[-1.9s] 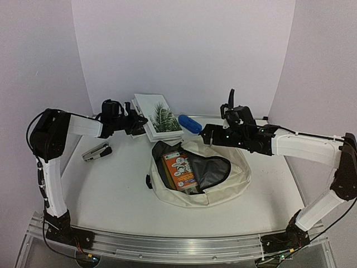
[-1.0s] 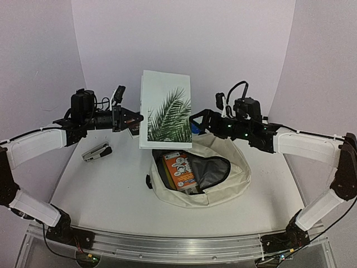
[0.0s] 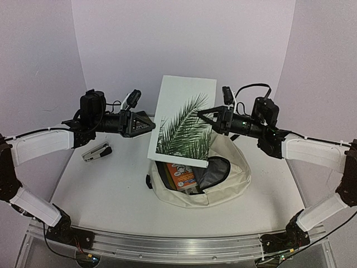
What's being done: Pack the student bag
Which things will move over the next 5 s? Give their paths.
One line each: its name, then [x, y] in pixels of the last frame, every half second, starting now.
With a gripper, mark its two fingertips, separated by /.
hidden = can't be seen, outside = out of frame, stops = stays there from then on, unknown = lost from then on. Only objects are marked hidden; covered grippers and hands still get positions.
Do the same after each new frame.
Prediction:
white book with palm leaf cover: [182, 121] [182, 122] [181, 123] [180, 125] [172, 132] [164, 140] [157, 147] [156, 154] [162, 161] [172, 164] [178, 161]
left gripper: [156, 126]/[160, 125] [158, 123]/[160, 123] [160, 120]/[161, 121] [162, 118]/[162, 120] [155, 125]/[155, 128] [148, 132]/[147, 137] [142, 139]/[140, 144] [141, 145]/[139, 150] [146, 151]/[144, 156] [156, 154]/[154, 159] [164, 152]/[162, 157]
right gripper: [197, 114]/[199, 113] [196, 115]/[198, 114] [195, 116]/[197, 116] [194, 117]/[196, 117] [198, 130]/[202, 131] [203, 144]/[208, 147] [207, 156]/[213, 159] [208, 151]/[211, 153] [207, 140]/[209, 142] [206, 132]/[208, 134] [206, 131]/[208, 132]

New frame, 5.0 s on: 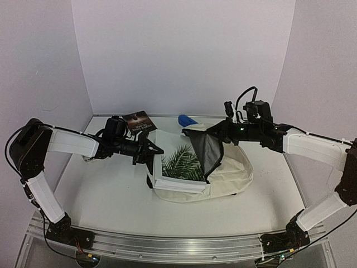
white book with palm leaf cover: [178, 161] [181, 156] [185, 154] [186, 151] [193, 152] [197, 154] [194, 157] [192, 161] [192, 167] [198, 169] [201, 165]
cream backpack: [201, 165] [202, 163] [205, 161] [206, 159] [212, 159] [215, 160] [214, 159] [214, 159] [215, 159] [219, 158] [215, 162]
left gripper: [164, 152]/[162, 157] [167, 148]/[165, 153] [171, 145]/[168, 150] [173, 141]/[170, 146] [181, 142]/[178, 147] [186, 143]/[183, 148] [185, 144]/[181, 149] [184, 147]/[180, 151] [184, 153]/[180, 157] [190, 154]/[186, 159] [194, 149]/[190, 154]
right gripper: [206, 131]/[208, 132] [205, 130]/[207, 131] [207, 129]/[209, 131] [205, 127]/[207, 129] [201, 127]/[203, 129] [199, 126]/[201, 128] [200, 123]/[202, 125] [204, 120]/[205, 122] [214, 115]/[215, 117] [208, 118]/[209, 120] [203, 123]/[204, 125]

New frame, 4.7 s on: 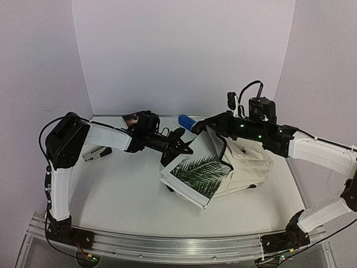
white book with palm leaf cover: [200, 167] [201, 163] [191, 165] [188, 165] [189, 165] [192, 161] [200, 155] [207, 150] [205, 151] [209, 150] [210, 150]
cream backpack: [218, 160] [211, 164] [204, 164] [202, 163] [202, 163] [202, 163] [203, 162] [204, 161] stops
left gripper: [193, 152]/[189, 157] [194, 146]/[190, 151] [180, 137]/[171, 145] [159, 150]/[147, 159] [157, 164]/[146, 174] [164, 162]/[156, 170] [177, 152]/[169, 159] [185, 142]/[177, 150] [186, 148]/[177, 155] [192, 156]/[185, 162] [193, 150]/[186, 155]
right gripper: [204, 121]/[205, 123] [202, 125]/[203, 127] [205, 121]/[206, 123] [203, 119]/[205, 121] [201, 118]/[202, 120] [198, 119]/[200, 122] [196, 121]/[198, 123] [197, 119]/[198, 121] [200, 117]/[201, 119] [200, 117]/[201, 119] [208, 119]/[209, 121]

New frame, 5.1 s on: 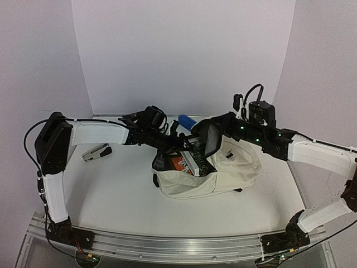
dark book titled Three Days to See: [139, 124] [139, 124] [139, 124] [140, 124] [141, 124] [142, 124] [139, 130] [140, 145] [136, 156] [133, 161] [133, 161]
left gripper: [192, 149]/[186, 154] [144, 122]/[133, 133] [138, 130]/[131, 140] [135, 132]/[132, 139] [135, 132]/[133, 136] [135, 133]/[134, 136] [131, 139]/[130, 141] [131, 155]/[130, 158] [125, 165]/[123, 170] [123, 163]/[116, 173] [124, 159]/[114, 171]
right gripper: [210, 119]/[211, 121] [226, 138]/[228, 140] [226, 138]/[228, 140] [226, 138]/[227, 140] [225, 138]/[227, 141] [225, 138]/[227, 141] [225, 138]/[227, 141] [226, 138]/[227, 141] [231, 126]/[235, 131] [204, 118]/[209, 123] [149, 142]/[154, 145]

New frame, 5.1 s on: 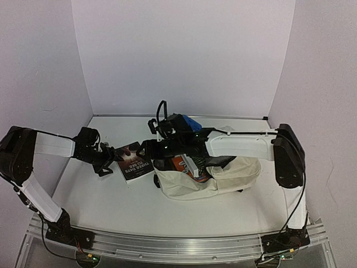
dark book titled Three Days to See: [133, 161] [133, 161] [133, 161] [133, 160] [133, 158] [127, 154] [147, 144] [162, 151] [168, 156] [173, 146] [182, 108]
left gripper: [123, 160]/[113, 172] [123, 161]/[115, 170] [124, 162]/[117, 171] [127, 158]/[121, 166] [126, 158]/[123, 162] [121, 154]/[119, 157] [139, 144]/[137, 146] [154, 147]/[152, 149] [159, 150]/[154, 153] [156, 140]/[147, 143] [147, 114]/[139, 124]
right gripper: [136, 153]/[143, 157] [138, 161]/[142, 166] [142, 162]/[146, 166] [141, 160]/[146, 163] [141, 160]/[145, 163] [144, 157]/[148, 160] [172, 112]/[176, 115] [179, 131]/[184, 135] [180, 138]/[183, 140] [184, 131]/[186, 133] [198, 100]/[200, 102]

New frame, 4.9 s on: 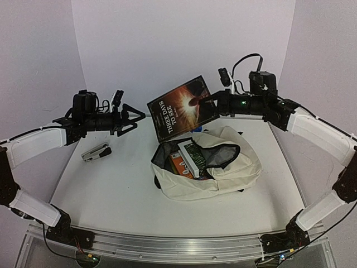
dark book titled Three Days to See: [183, 109] [177, 101] [180, 101] [182, 107] [170, 118] [154, 131] [162, 141] [169, 150] [179, 154] [201, 147] [199, 151]
left gripper: [146, 116]/[137, 126] [160, 106]/[154, 113] [158, 102]/[156, 104] [159, 107]/[158, 109] [149, 118]/[148, 120] [134, 132]/[133, 134] [141, 140]/[139, 142] [148, 148]/[146, 150] [158, 151]/[156, 154] [180, 147]/[178, 150] [175, 147]/[167, 156]
right gripper: [199, 101]/[200, 103] [196, 94]/[198, 96] [200, 95]/[201, 97] [202, 95]/[208, 100] [207, 114]/[214, 120] [214, 140]/[218, 145] [213, 134]/[216, 137] [212, 127]/[214, 130] [210, 123]/[212, 125] [209, 120]/[210, 122] [208, 119]/[210, 122]

